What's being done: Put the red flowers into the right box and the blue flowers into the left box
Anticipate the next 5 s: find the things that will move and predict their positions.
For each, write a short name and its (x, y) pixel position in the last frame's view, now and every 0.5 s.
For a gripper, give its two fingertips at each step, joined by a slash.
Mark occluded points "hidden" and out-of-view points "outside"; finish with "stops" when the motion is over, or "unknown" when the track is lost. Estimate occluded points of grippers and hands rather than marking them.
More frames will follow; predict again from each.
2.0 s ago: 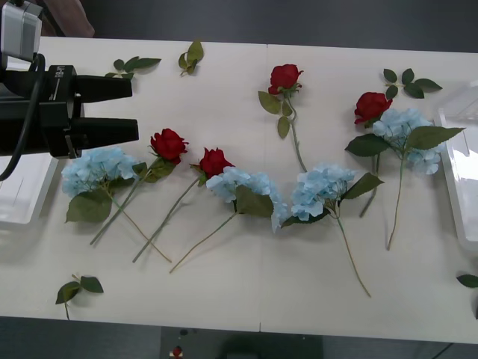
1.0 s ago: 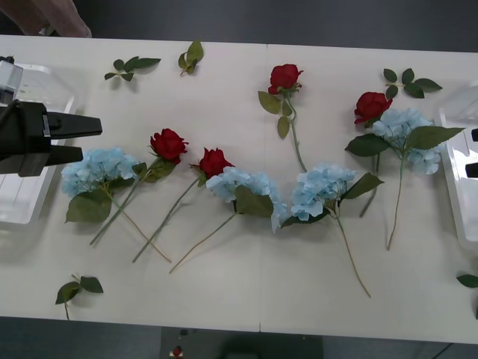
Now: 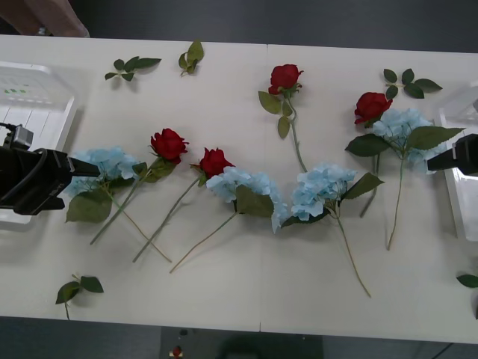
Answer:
blue hydrangea: (106, 191) (106, 191) (106, 191) (106, 191) (105, 192) (83, 165) (46, 120) (10, 75) (7, 89) (12, 112) (12, 112)
blue hydrangea: (403, 155) (403, 155) (403, 155) (403, 155) (399, 155) (400, 136) (408, 104) (415, 72) (406, 46) (385, 28) (329, 37)
robot's left gripper: (96, 173)/(65, 202) (106, 177)/(73, 201) (122, 180)/(90, 203) (134, 192)/(100, 210) (128, 200)/(105, 211) (114, 204)/(114, 205) (83, 169)/(82, 169) outside outside outside outside
robot's right gripper: (432, 164)/(472, 169) (411, 177)/(452, 176) (387, 181)/(427, 181) (377, 185)/(410, 185) (393, 185)/(394, 185) (408, 176)/(409, 176) (449, 146)/(450, 145) (426, 118)/(426, 118) (402, 93)/(402, 93) (379, 33)/(379, 33) outside

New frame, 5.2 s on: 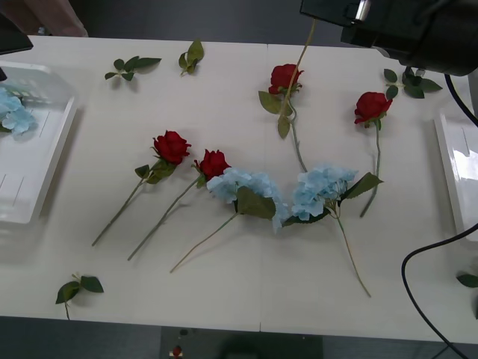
blue hydrangea: (306, 41) (302, 43) (302, 43) (302, 43) (302, 43) (300, 43) (294, 41) (222, 28) (149, 22) hidden hidden
robot's left gripper: (25, 43)/(4, 71) (114, 45)/(97, 74) (218, 36)/(195, 66) (291, 46)/(253, 67) (319, 79)/(285, 87) (301, 84)/(301, 84) (301, 83)/(301, 83) (240, 49)/(240, 49) (81, 64)/(81, 64) outside outside
robot's right gripper: outside outside outside outside outside outside outside outside/(296, 1) outside/(296, 1) (309, 15)/(315, 18) (339, 61)/(363, 76)

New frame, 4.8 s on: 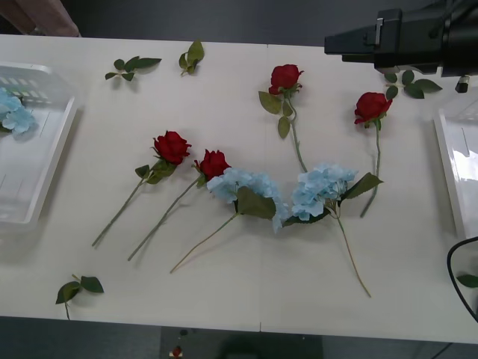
red rose: (373, 136) (373, 136) (373, 136) (373, 136) (373, 136) (373, 136) (383, 128) (408, 109) (433, 90) hidden hidden
robot's left gripper: outside outside outside outside outside (54, 120)/(15, 114) (113, 134)/(79, 126) (149, 147)/(116, 137) (163, 170)/(133, 156) (168, 181)/(140, 163) (161, 168)/(155, 165)
robot's right gripper: (326, 45)/(342, 53) (365, 84)/(398, 100) (367, 120)/(406, 128) (371, 130)/(409, 136) (356, 138)/(392, 144) (358, 139)/(394, 146) (367, 146)/(376, 148) (375, 141)/(376, 141) (434, 105)/(434, 105) outside outside

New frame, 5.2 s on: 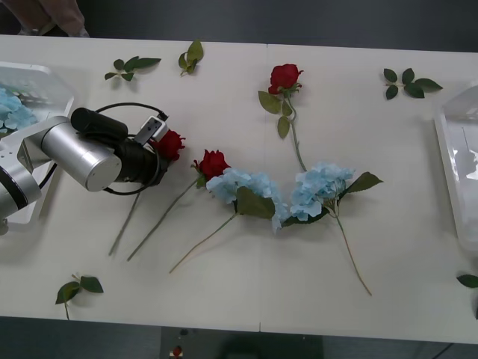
red rose with leaves: (152, 174) (126, 153) (114, 112) (168, 52) (275, 36) (340, 36) (362, 36) (361, 36) (360, 35) (364, 34) (392, 28)
robot's left gripper: (158, 165)/(158, 165) (131, 145)/(130, 145) (81, 106)/(81, 106) (167, 31)/(167, 31) outside outside outside outside outside outside outside
robot's right gripper: outside outside outside (475, 124)/outside (461, 84)/(458, 70) (430, 30)/(412, 38) (372, 25)/(363, 37) (353, 41)/(351, 47) (351, 43)/(351, 43) (352, 43)/(351, 43) (384, 40)/(384, 41)

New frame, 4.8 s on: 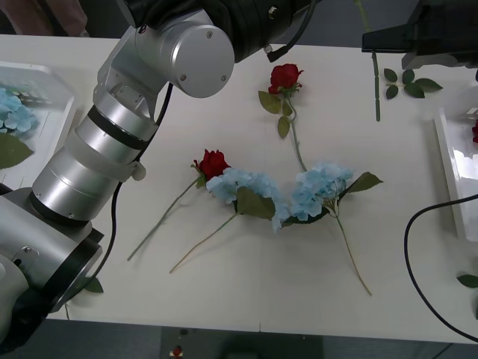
red rose with leaves: (370, 32) (425, 22) (469, 13) hidden hidden hidden hidden hidden hidden hidden hidden
red rose: (191, 187) (191, 187) (191, 187) (191, 187) (191, 187) (191, 187) (191, 187) (187, 185) (181, 183) (199, 155) (244, 84)
robot's left gripper: outside outside (236, 40)/(198, 58) (189, 170)/(157, 158) (180, 192)/(147, 174) (189, 201)/(158, 181) (192, 198)/(163, 177) (186, 191)/(171, 179) (179, 185)/(178, 185) (199, 166)/(198, 166) (242, 73)/(242, 73)
robot's right gripper: (362, 39)/(361, 39) (437, 46)/(438, 46) outside outside outside outside outside (439, 141)/(474, 131) (371, 158)/(400, 141) (360, 166)/(386, 147) (372, 140)/(387, 123)

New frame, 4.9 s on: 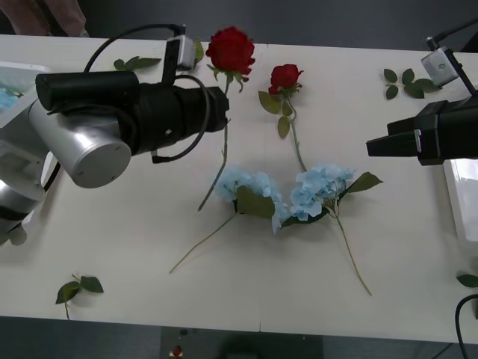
red rose: (226, 93) (313, 46) (353, 34) (355, 41) (354, 40) (360, 37) (425, 37) (458, 52) hidden hidden hidden
robot's left gripper: (228, 99)/(228, 99) (300, 10)/(300, 10) outside outside outside outside outside/(292, 7) (275, 42)/(231, 67) (217, 167)/(176, 150) (188, 211)/(149, 186) (215, 225)/(184, 194)
robot's right gripper: (370, 144)/(387, 128) (367, 107)/(378, 92) (352, 81)/(361, 73) (352, 65)/(354, 65) (353, 65)/(353, 65) (358, 63)/(358, 63) (428, 67)/(428, 67) outside outside outside outside

